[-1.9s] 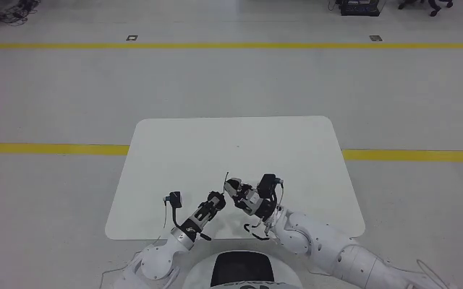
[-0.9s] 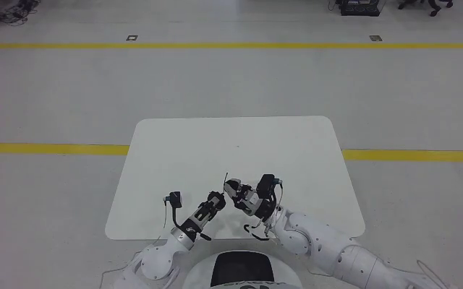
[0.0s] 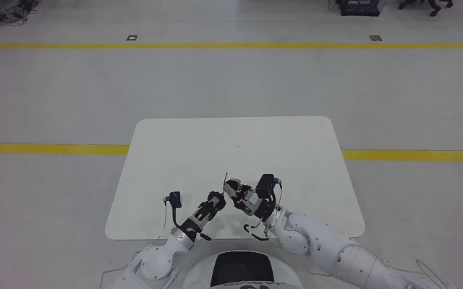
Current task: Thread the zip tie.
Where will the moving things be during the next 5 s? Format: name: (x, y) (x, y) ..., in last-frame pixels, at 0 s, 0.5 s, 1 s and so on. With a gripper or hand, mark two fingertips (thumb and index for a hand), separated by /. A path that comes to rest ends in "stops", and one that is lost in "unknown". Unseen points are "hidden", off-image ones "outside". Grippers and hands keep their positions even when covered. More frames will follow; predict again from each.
black zip tie: (224, 184) (227, 186) (230, 191) (233, 193) (234, 194) (234, 194) (233, 193) (231, 194) stops
robot's left gripper: (221, 194)/(221, 194) (221, 194)/(221, 194) (219, 196)/(219, 196) (223, 204)/(223, 204) stops
robot's right gripper: (224, 183)/(224, 183) (227, 180)/(227, 180) (228, 186)/(228, 185) (234, 194)/(234, 194) (233, 195)/(233, 195) (233, 196)/(234, 195) (232, 193)/(232, 193) (230, 195)/(230, 194) stops

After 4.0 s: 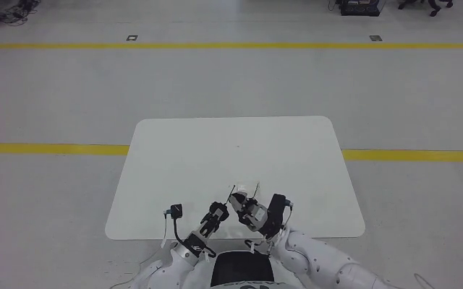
robot's right gripper: (229, 195)/(230, 194) (229, 194)/(229, 194) (228, 195)/(228, 194) (228, 195)/(228, 195) (229, 197)/(229, 197) (230, 199)/(231, 199) (230, 200)/(230, 200) (232, 198)/(232, 198) (229, 200)/(229, 199) (232, 221)/(250, 190) (238, 214)/(257, 188)

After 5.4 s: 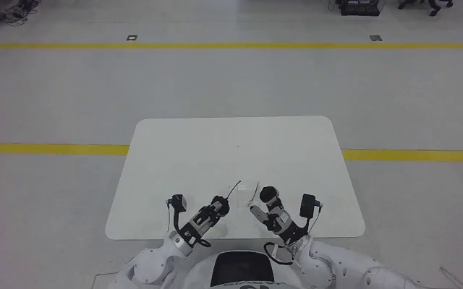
black zip tie: (232, 190) (233, 188) (225, 181) (219, 177) (223, 181) (228, 178) (229, 176) (230, 181) (232, 185) (232, 187) (233, 188)
robot's left gripper: (225, 199)/(225, 199) (226, 198)/(226, 198) (217, 189)/(217, 189) (213, 188)/(213, 188) (216, 190)/(216, 190) (223, 189)/(223, 189) (228, 190)/(228, 189) (231, 194)/(231, 194) (234, 197)/(233, 196) stops
robot's right gripper: (252, 209)/(265, 188) (253, 206)/(264, 188) (250, 182)/(260, 175) (256, 175)/(259, 181) (266, 183)/(260, 196) (269, 188)/(252, 209) (275, 190)/(252, 214) (274, 182)/(246, 211) (253, 191)/(240, 205) (245, 194)/(237, 203) (241, 196)/(238, 200)

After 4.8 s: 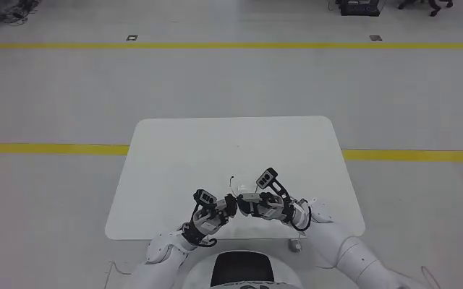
black zip tie: (232, 188) (234, 189) (235, 191) (237, 192) (237, 194) (236, 196) (237, 197) stops
robot's right gripper: (242, 195)/(237, 201) (240, 198)/(240, 198) (240, 199)/(240, 199) (241, 200)/(240, 201) (241, 202)/(241, 202) (242, 202)/(242, 202) stops

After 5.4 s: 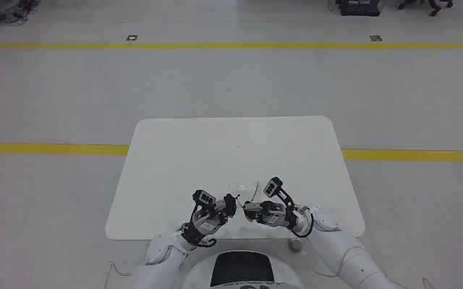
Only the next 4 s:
black zip tie: (239, 200) (239, 201) (239, 202) (240, 203) (250, 198) (252, 198) (245, 191) (236, 182) (228, 173)
robot's left gripper: (234, 199)/(234, 198) (234, 199)/(234, 198) (234, 199)/(234, 198) (234, 199)/(234, 198) (234, 199)/(234, 198) (234, 199)/(234, 198) (230, 185)/(230, 185) (222, 179)/(222, 179) (212, 178)/(212, 178)
robot's right gripper: (243, 206)/(243, 207) (243, 207)/(243, 207) (243, 207)/(243, 207) (243, 208)/(243, 208) (250, 204)/(250, 204) (276, 183)/(257, 205) (280, 174)/(266, 190) (283, 169)/(272, 183) (288, 166)/(278, 179)

